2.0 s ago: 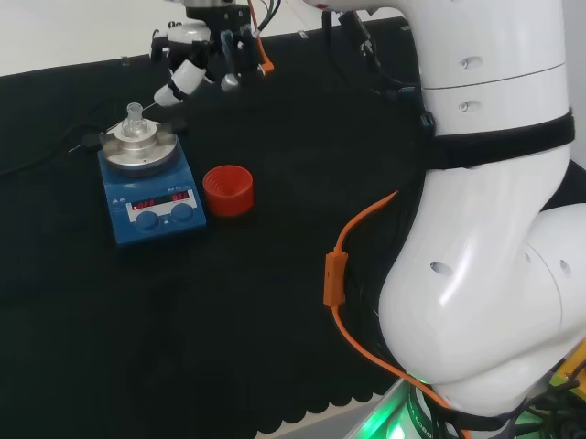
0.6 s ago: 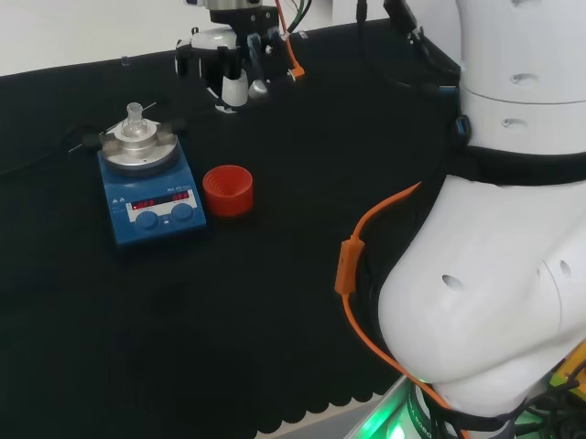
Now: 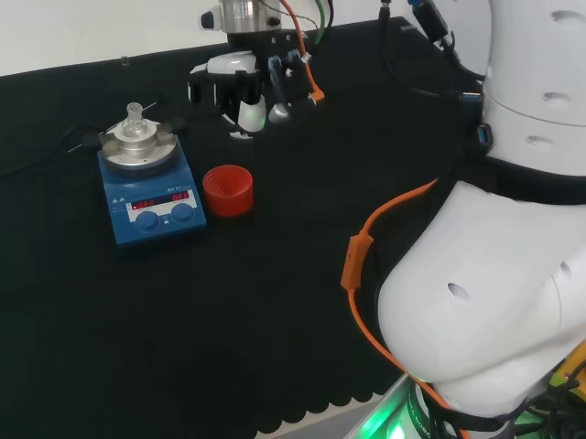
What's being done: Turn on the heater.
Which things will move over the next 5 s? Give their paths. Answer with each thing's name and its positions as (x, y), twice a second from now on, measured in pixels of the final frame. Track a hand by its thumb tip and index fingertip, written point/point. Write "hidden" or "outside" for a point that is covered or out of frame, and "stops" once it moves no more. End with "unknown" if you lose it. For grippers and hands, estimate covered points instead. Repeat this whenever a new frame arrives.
black and white robot hand: (195, 99)/(233, 134) (201, 118)/(239, 149) (193, 131)/(239, 169) (194, 147)/(244, 186) (191, 161)/(242, 202) (187, 177)/(239, 222) (168, 188)/(223, 236) (177, 191)/(229, 240) (186, 194)/(235, 243) (179, 195)/(226, 241) (173, 195)/(219, 239)

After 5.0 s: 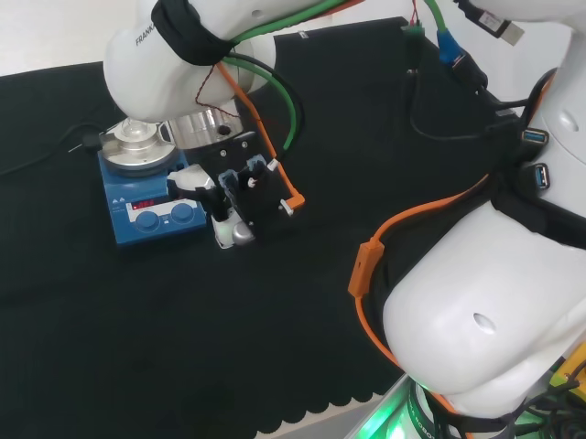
black and white robot hand: (173, 195)/(219, 239) (171, 196)/(215, 241) (168, 191)/(210, 236) (157, 183)/(200, 230) (149, 188)/(192, 233) (146, 194)/(189, 237) (147, 197)/(188, 239) (147, 198)/(188, 238) (148, 198)/(187, 237) (148, 200)/(186, 237) (147, 203)/(186, 239)

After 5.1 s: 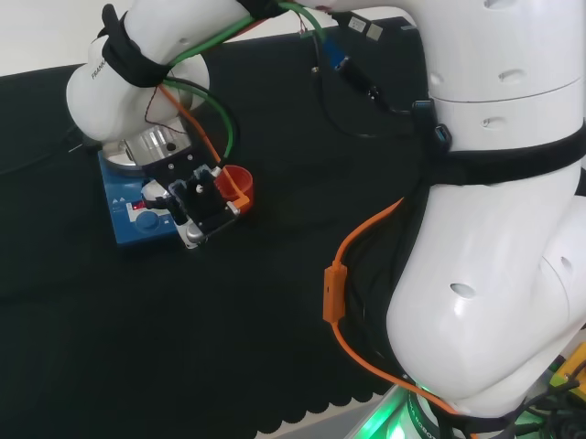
black and white robot hand: (147, 204)/(186, 240) (149, 207)/(189, 243) (148, 208)/(187, 244) (146, 213)/(184, 250) (144, 222)/(182, 257) (139, 226)/(176, 260) (136, 226)/(173, 259) (136, 221)/(174, 255) (143, 219)/(181, 252) stops

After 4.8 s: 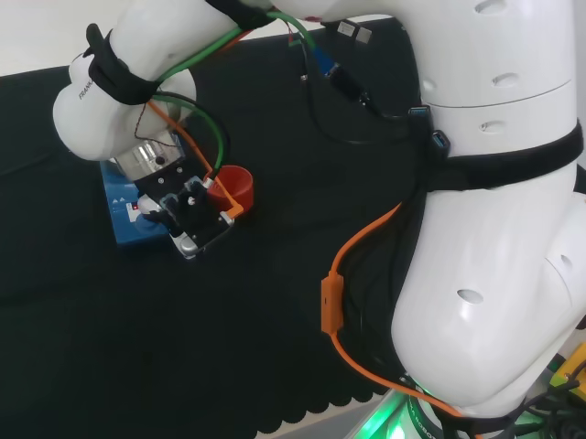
black and white robot hand: (146, 217)/(183, 250) (142, 219)/(179, 251) (145, 220)/(180, 252) (143, 216)/(183, 250) (147, 214)/(188, 249) (161, 201)/(203, 237) (182, 170)/(221, 209) (209, 155)/(243, 197) (234, 147)/(265, 192) (246, 139)/(276, 187) (251, 134)/(279, 183)

